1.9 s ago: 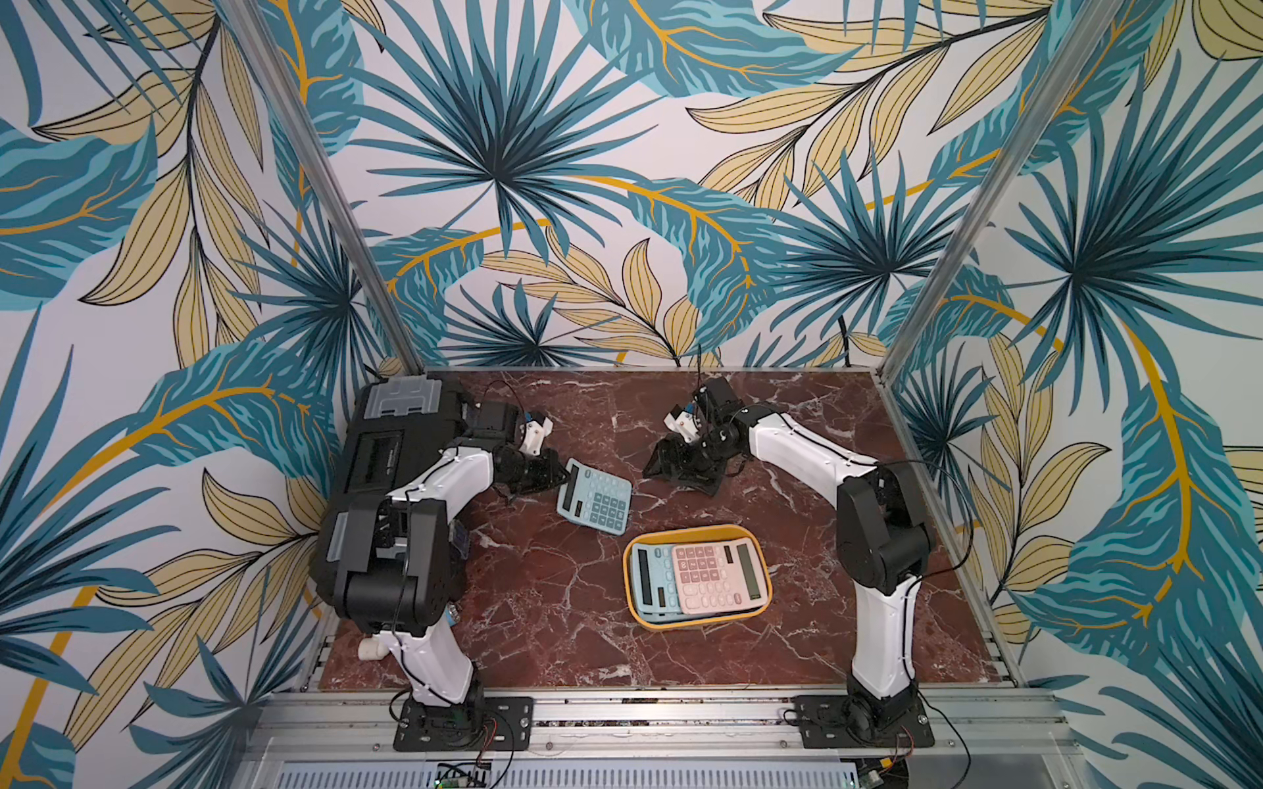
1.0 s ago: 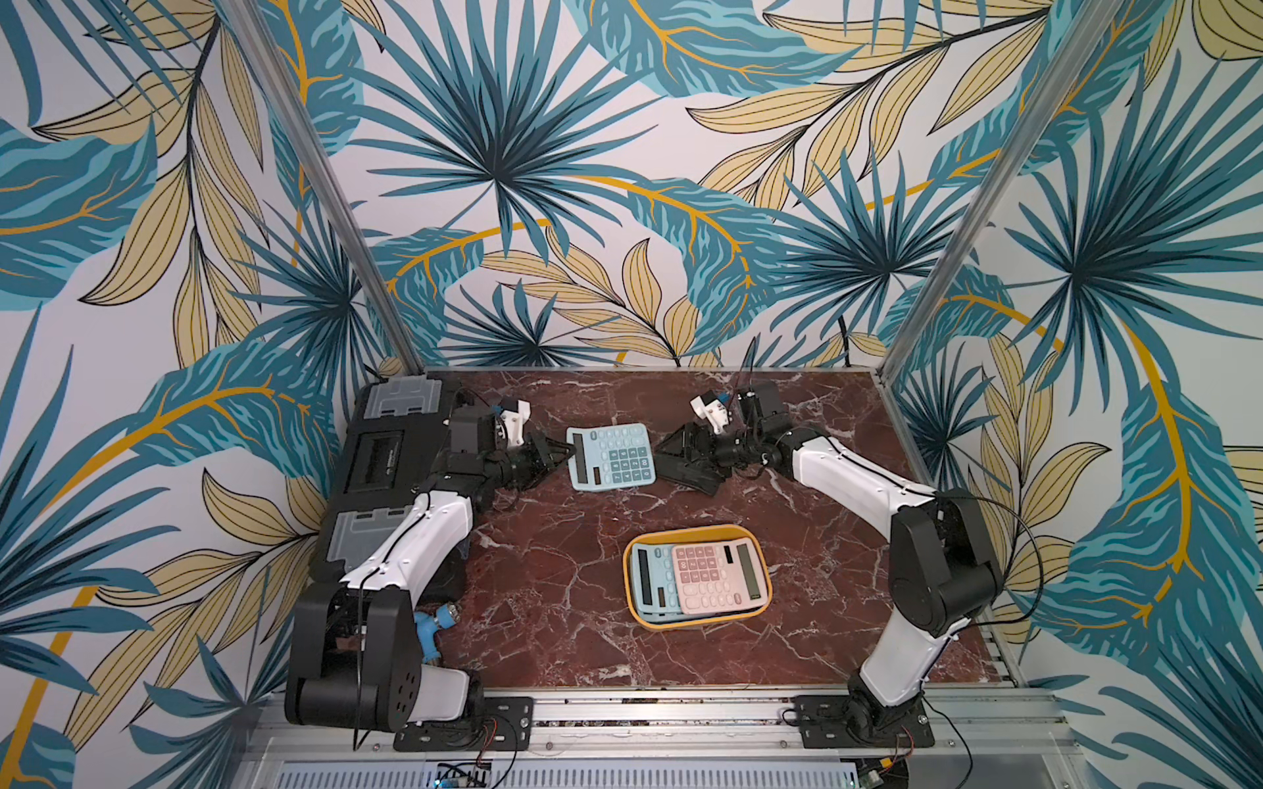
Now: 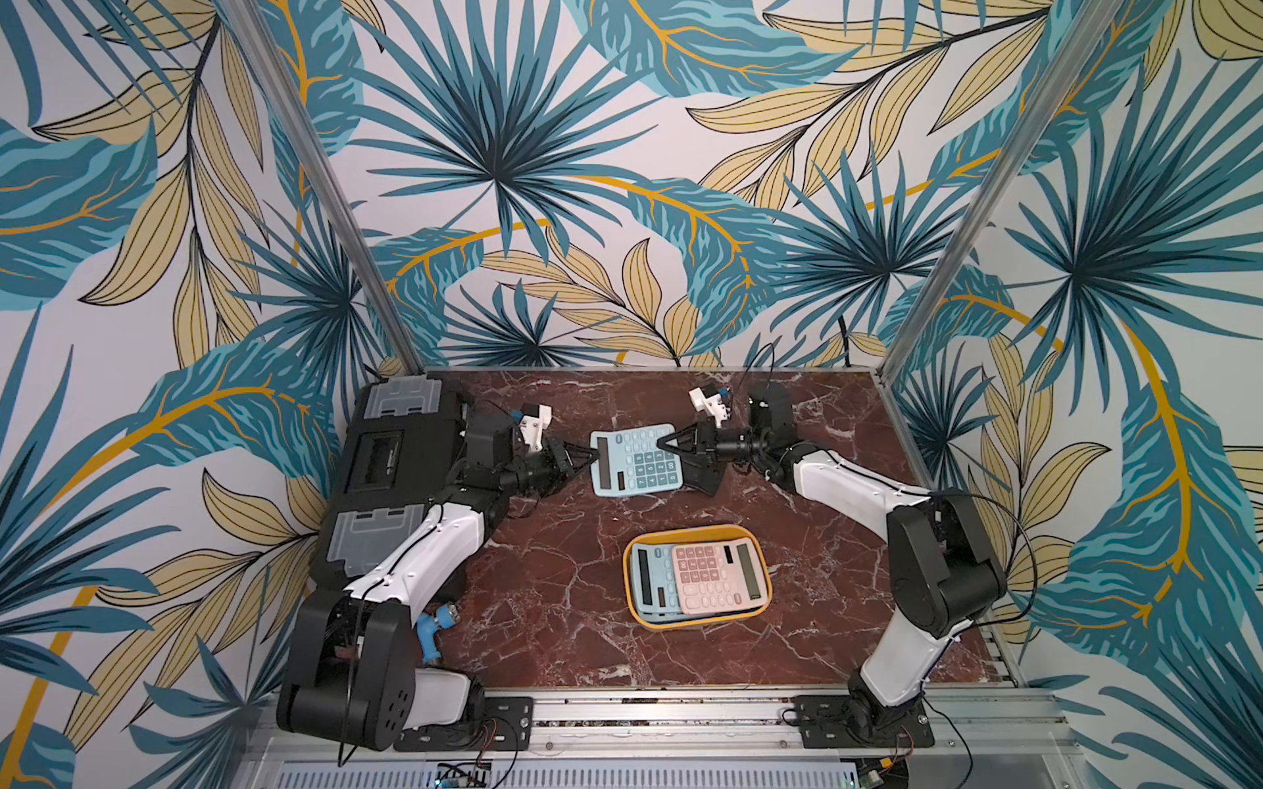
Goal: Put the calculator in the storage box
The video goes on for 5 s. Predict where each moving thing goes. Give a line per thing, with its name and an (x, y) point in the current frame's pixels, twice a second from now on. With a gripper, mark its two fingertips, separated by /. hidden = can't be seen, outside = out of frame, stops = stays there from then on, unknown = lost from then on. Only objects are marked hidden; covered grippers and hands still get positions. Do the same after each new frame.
light blue calculator: (635, 462) (642, 470) (661, 516) (667, 542) (670, 559) (672, 565) stops
robot's left gripper: (596, 456)/(599, 454) (585, 471)/(604, 454) (562, 484)/(595, 466) (565, 510)/(598, 493) (567, 507)/(600, 491) (567, 509)/(600, 493) (567, 509)/(600, 493) (567, 509)/(600, 493) (567, 510)/(600, 494) (568, 513)/(602, 496) (578, 504)/(613, 489)
robot's right gripper: (658, 445)/(659, 448) (661, 449)/(662, 452) (683, 497)/(685, 500) (690, 532)/(692, 535) (688, 539)/(690, 542) (688, 545)/(690, 547) (691, 551)/(697, 555) (696, 548)/(705, 552) (704, 549)/(718, 553) (710, 551)/(724, 554) (716, 508)/(754, 515)

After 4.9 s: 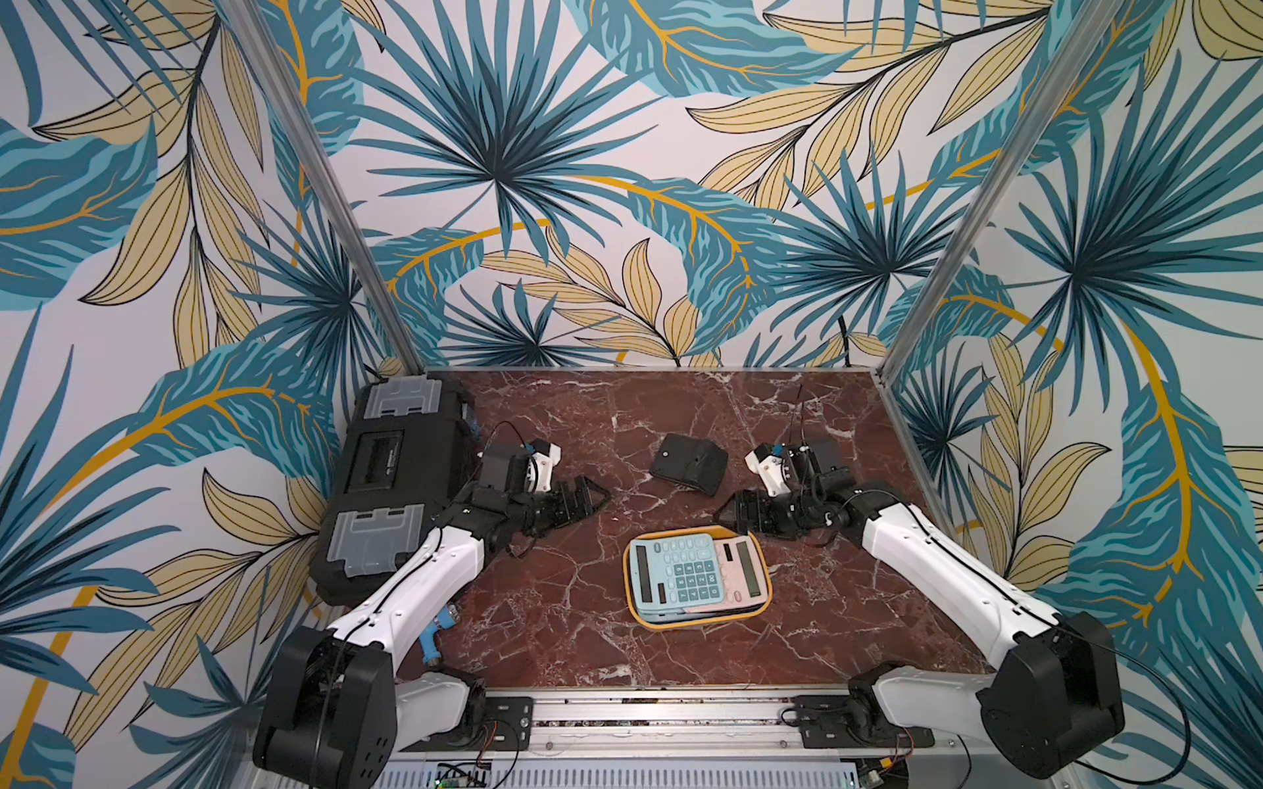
robot's left gripper: (576, 512)/(610, 496) (594, 491)/(630, 476) (636, 502)/(669, 489) (654, 500)/(686, 486) (663, 492)/(694, 479) (647, 480)/(678, 464) (642, 477)/(673, 460) (643, 476)/(673, 459) (634, 467)/(665, 448) (604, 426)/(635, 406) (614, 448)/(638, 412)
robot's right gripper: (714, 519)/(747, 525) (722, 479)/(761, 492) (706, 450)/(742, 464) (698, 433)/(730, 446) (686, 426)/(715, 440) (680, 448)/(702, 463) (680, 453)/(697, 468) (678, 459)/(685, 467) (683, 451)/(688, 456) (703, 430)/(709, 433) (706, 447)/(715, 444)

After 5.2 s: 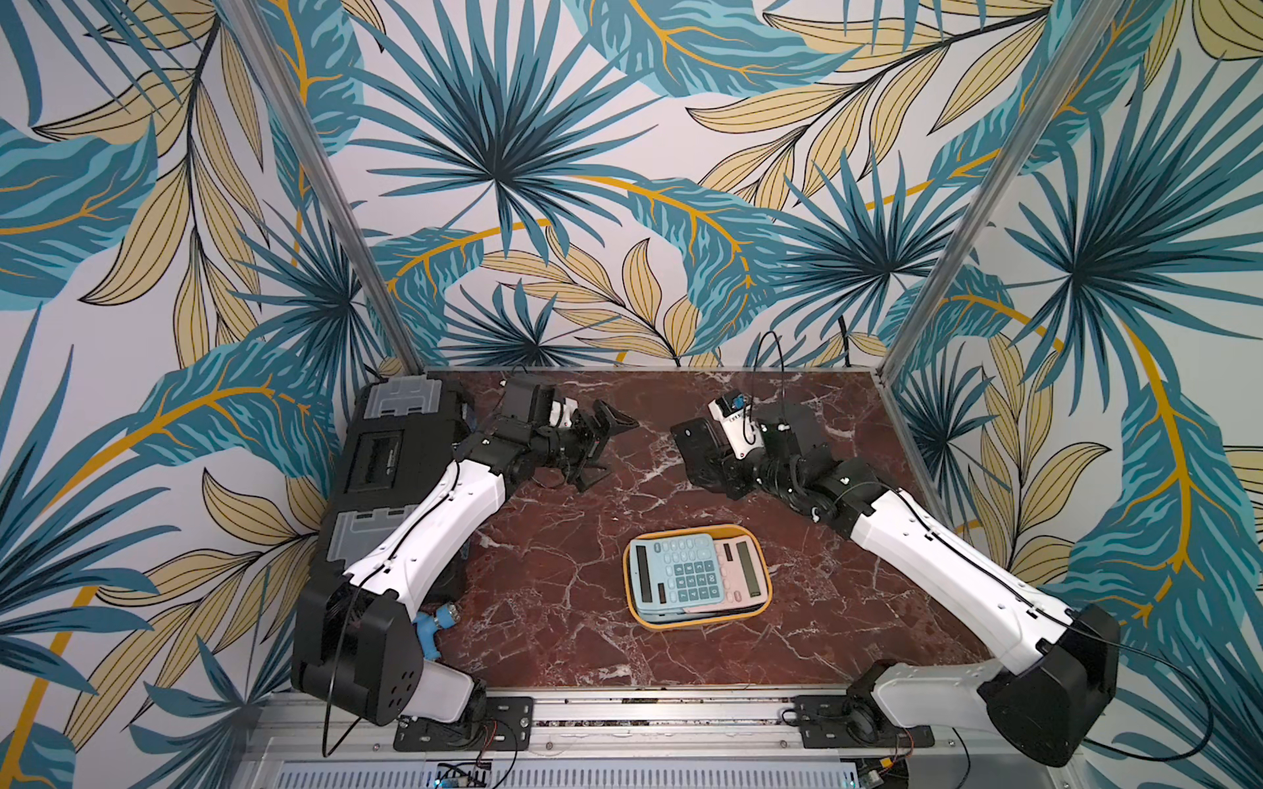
black calculator: (705, 456) (696, 476) (686, 484) (684, 478) (683, 474) (661, 463) (654, 459) (667, 464) (681, 469) (695, 473) (702, 485)
robot's left gripper: (613, 466)/(636, 423) (631, 469)/(648, 418) (648, 468)/(662, 423) (655, 463)/(662, 444) (657, 462)/(660, 455) (632, 446)/(634, 440) (627, 442)/(630, 437) (653, 455)/(656, 451) (665, 458)/(668, 454) stops
robot's right gripper: (708, 457)/(718, 452) (694, 477)/(704, 467) (679, 485)/(687, 474) (676, 479)/(684, 469) (669, 488)/(687, 465) (672, 502)/(716, 460) (704, 488)/(752, 469) (727, 463)/(746, 469) (725, 461)/(731, 469) stops

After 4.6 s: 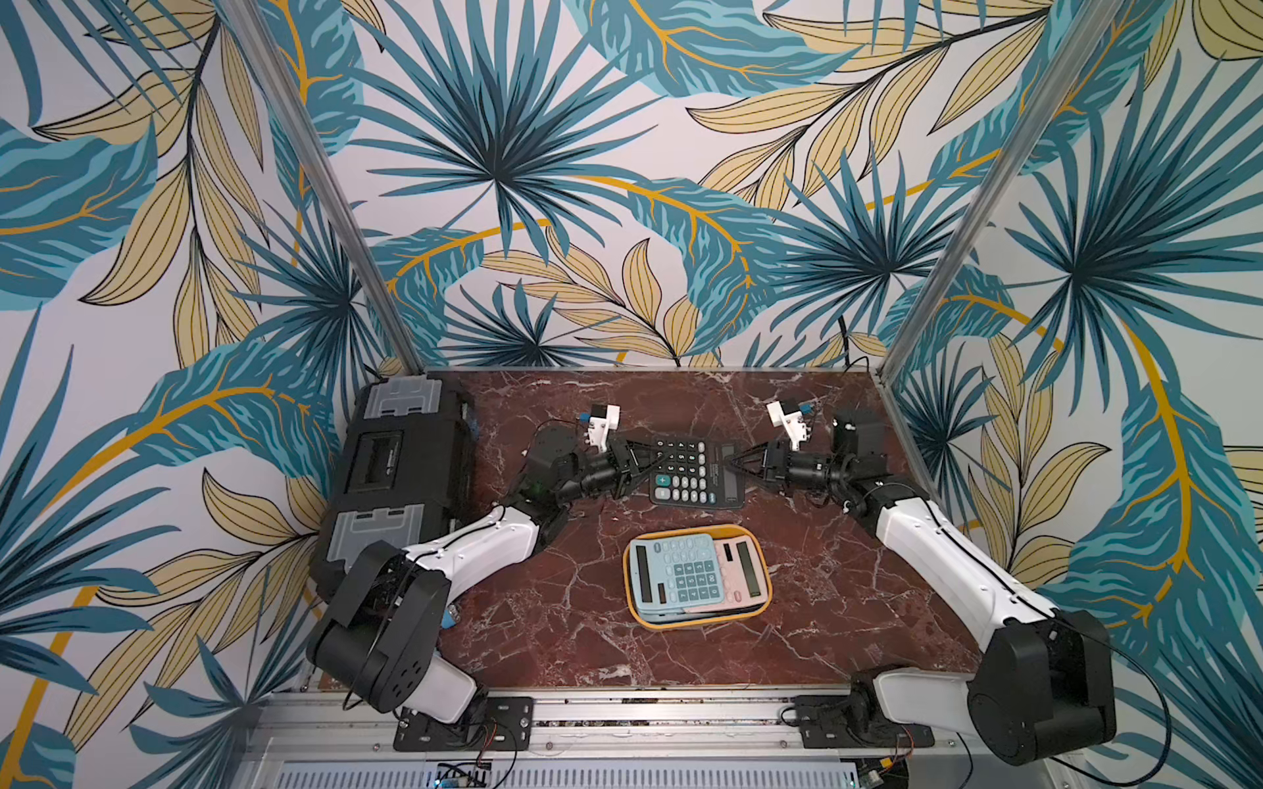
black calculator: (695, 473) (703, 488) (713, 503) (722, 533) (721, 554) stops
robot's left gripper: (669, 456)/(671, 452) (666, 463)/(674, 446) (623, 484)/(653, 464) (604, 498)/(640, 481) (602, 507)/(638, 491) (602, 508)/(638, 492) (602, 509)/(638, 493) (602, 509)/(638, 494) (604, 514)/(641, 497) (609, 513)/(646, 498) (620, 509)/(656, 496)
robot's right gripper: (725, 459)/(728, 464) (727, 468)/(728, 469) (742, 490)/(743, 492) (752, 521)/(754, 522) (749, 538)/(751, 540) (746, 543)/(749, 545) (744, 548)/(751, 551) (745, 547)/(755, 551) (744, 543)/(768, 552) (743, 513)/(783, 523) (740, 492)/(781, 501)

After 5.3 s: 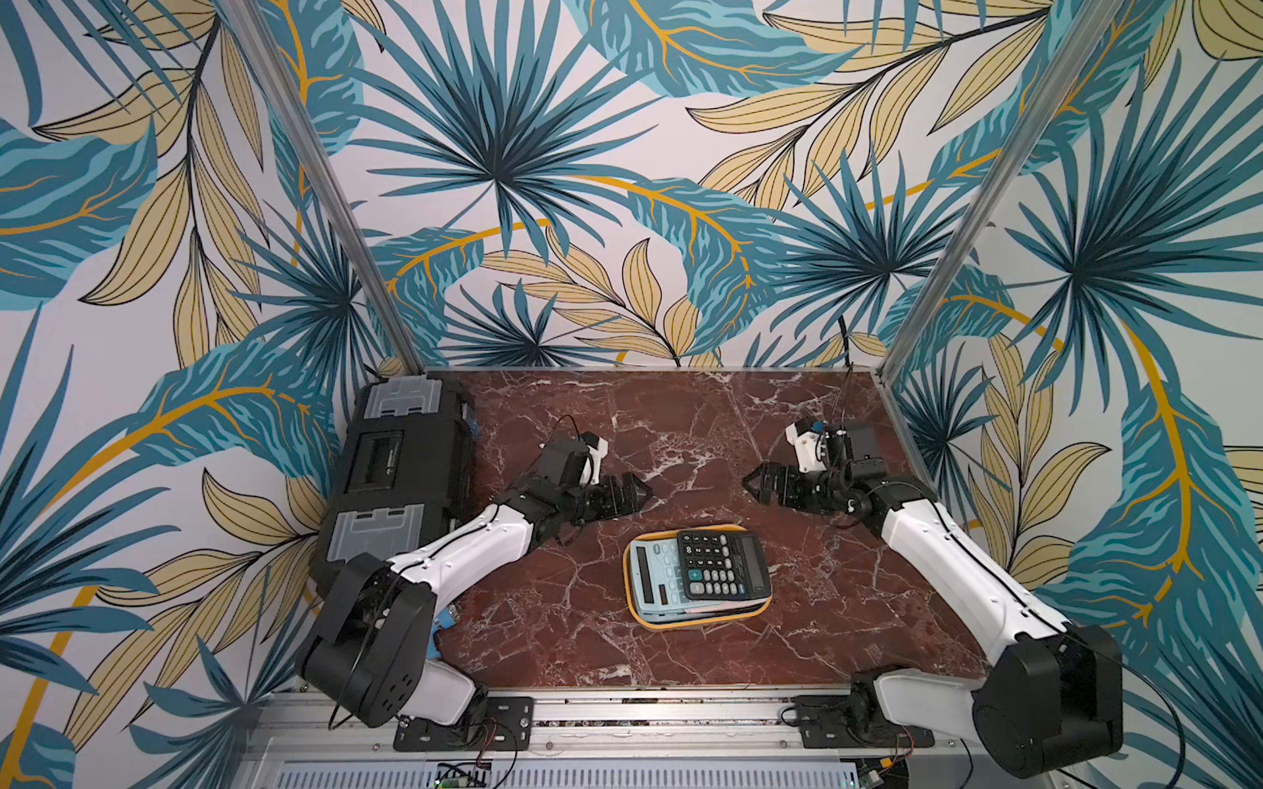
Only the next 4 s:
robot's left gripper: (613, 503)/(651, 492) (580, 489)/(621, 483) (536, 530)/(579, 536) (513, 521)/(565, 532) (482, 499)/(537, 502) (487, 499)/(537, 504) (476, 481)/(526, 483) (489, 475)/(536, 485) (494, 470)/(541, 480)
robot's right gripper: (744, 483)/(784, 491) (775, 479)/(819, 481) (807, 511)/(852, 505) (811, 507)/(864, 513) (822, 505)/(877, 519) (823, 496)/(876, 512) (818, 478)/(871, 492) (805, 476)/(858, 485) (799, 463)/(850, 469)

